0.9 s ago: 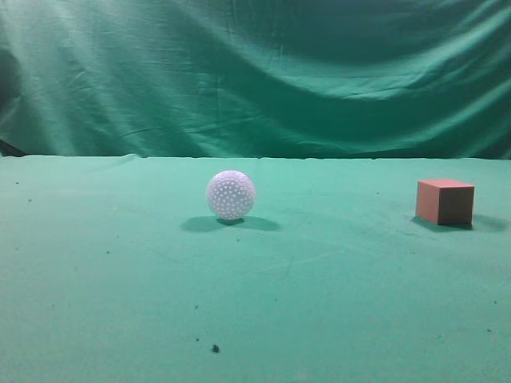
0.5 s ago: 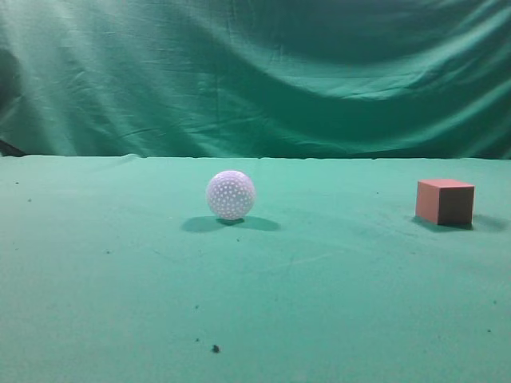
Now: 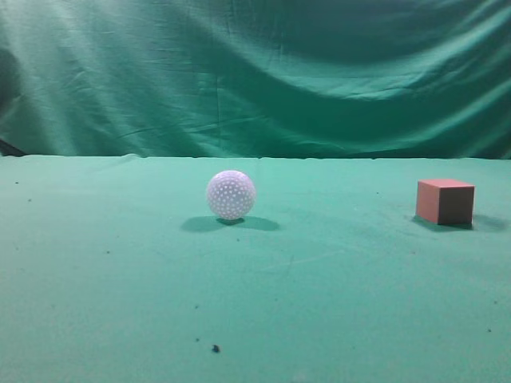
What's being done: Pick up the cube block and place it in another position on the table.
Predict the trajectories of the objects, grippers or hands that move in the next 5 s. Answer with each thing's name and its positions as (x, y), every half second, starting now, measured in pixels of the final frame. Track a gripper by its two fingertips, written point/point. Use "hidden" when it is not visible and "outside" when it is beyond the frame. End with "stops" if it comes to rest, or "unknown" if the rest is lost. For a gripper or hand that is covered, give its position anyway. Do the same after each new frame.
red cube block: (445, 202) (445, 202) (445, 202) (445, 202) (445, 202) (425, 161) (393, 130) (394, 163) (396, 172) stops
black robot gripper: outside outside outside outside (420, 170)/(495, 172) (414, 166)/(455, 166) (383, 140)/(415, 137) (380, 175)/(424, 172) (403, 49)/(421, 49) outside outside

